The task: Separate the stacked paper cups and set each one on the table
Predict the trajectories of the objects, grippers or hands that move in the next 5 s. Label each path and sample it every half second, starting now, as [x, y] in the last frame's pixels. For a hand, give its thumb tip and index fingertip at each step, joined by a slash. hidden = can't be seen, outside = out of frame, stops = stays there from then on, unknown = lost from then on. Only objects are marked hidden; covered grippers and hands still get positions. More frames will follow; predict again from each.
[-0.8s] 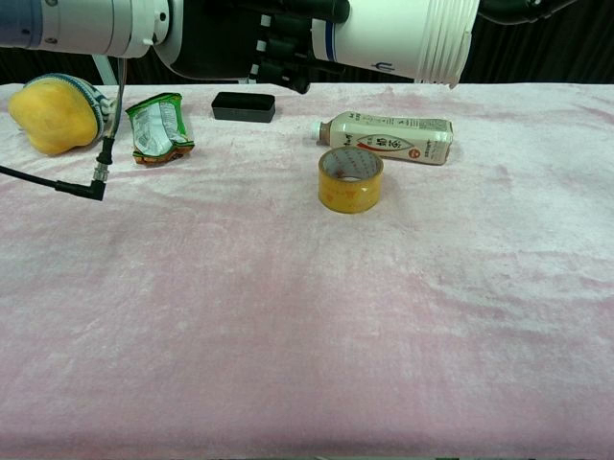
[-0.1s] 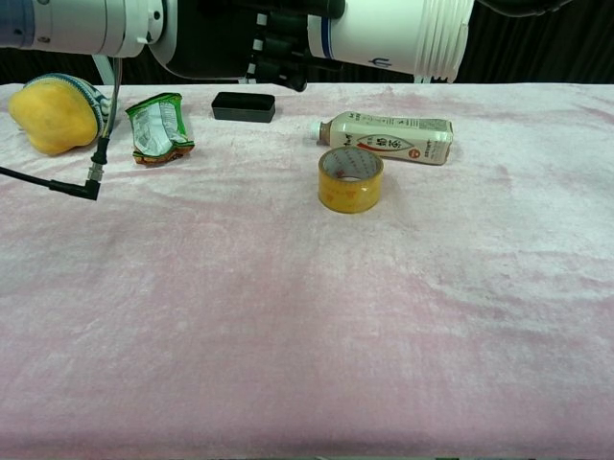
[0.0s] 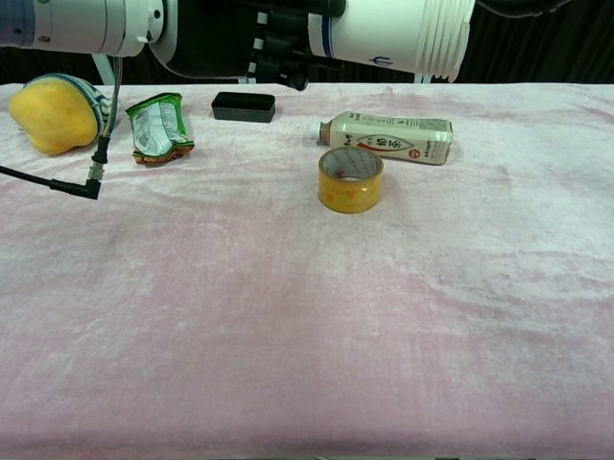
white paper cup stack: [378, 28] [372, 34] [379, 37] [368, 34] [311, 27] [259, 54] [207, 90] [152, 129] [148, 162] [156, 180] [156, 190]
white paper cup stack: [407, 31] [401, 38] [408, 38] [419, 35] [464, 20] [505, 40] [531, 104] [543, 190] [538, 232] [529, 245] [522, 245]
left robot hand: [342, 5]/[335, 26] [339, 11]/[331, 31] [343, 23]/[337, 35] [332, 19]/[325, 33] [270, 11]/[264, 26] [216, 36]/[223, 26] [169, 75]/[193, 37] [126, 119]/[163, 81] [125, 156]/[162, 124] [132, 174]/[168, 142] [133, 184]/[167, 153]
right robot hand: [465, 1]/[456, 0] [464, 2]/[455, 0] [477, 0]/[464, 0] outside outside outside [579, 56]/[574, 48] [569, 145]/[566, 139] [554, 192]/[551, 186] [538, 206]/[536, 201] [525, 208]/[523, 203]

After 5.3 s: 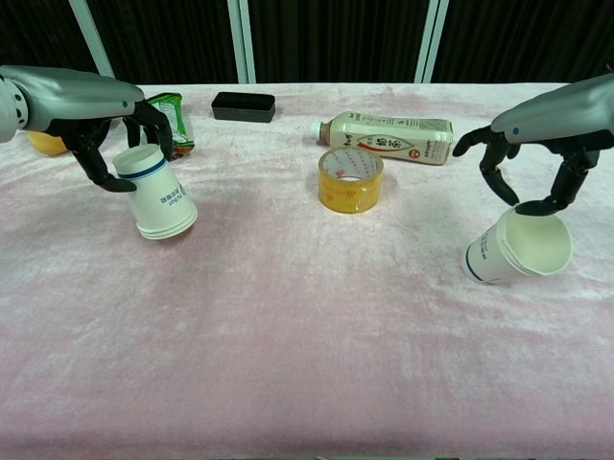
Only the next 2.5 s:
white paper cup stack: [156, 193] [156, 193] [161, 199] [169, 207] stops
white paper cup stack: [519, 245] [519, 245] [512, 241] [501, 233] stops
left robot hand: [133, 187]/[167, 156] [134, 189]/[164, 156] [129, 195]/[167, 153] [123, 190]/[173, 130] [112, 119]/[165, 38] outside
right robot hand: [517, 209]/[515, 203] [517, 209]/[515, 203] [518, 204]/[495, 190] [520, 196]/[461, 168] outside outside

